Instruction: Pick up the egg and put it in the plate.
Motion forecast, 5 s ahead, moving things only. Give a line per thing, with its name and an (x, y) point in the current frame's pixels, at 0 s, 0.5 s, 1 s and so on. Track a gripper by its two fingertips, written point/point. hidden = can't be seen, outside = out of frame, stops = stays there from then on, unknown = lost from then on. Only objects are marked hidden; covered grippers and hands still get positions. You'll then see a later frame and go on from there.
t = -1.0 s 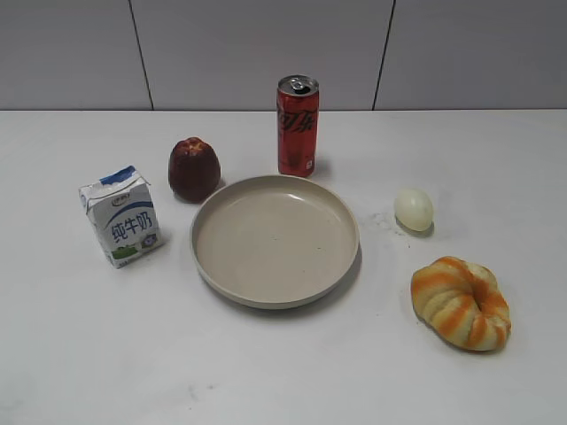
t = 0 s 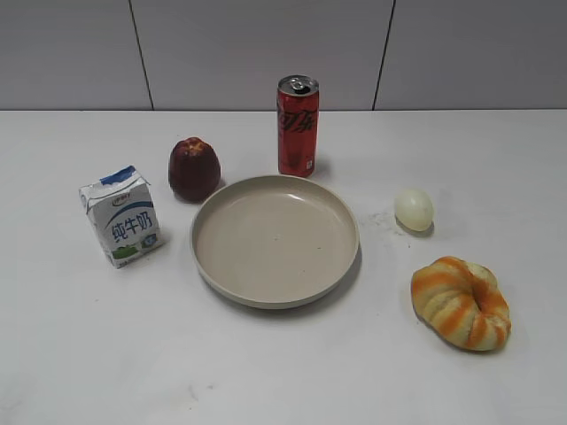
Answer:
white egg: (414, 209) (414, 209) (414, 209) (414, 209) (415, 205) (408, 177) (324, 168) (302, 214) (293, 229) stops
robot's right gripper: outside (565, 77)/outside (418, 128)/(468, 127) (386, 197)/(429, 197) (382, 218)/(414, 218) (362, 175)/(393, 176) (256, 196)/(289, 187) (246, 248)/(286, 234) (250, 188)/(295, 174) (446, 104)/(505, 94) outside

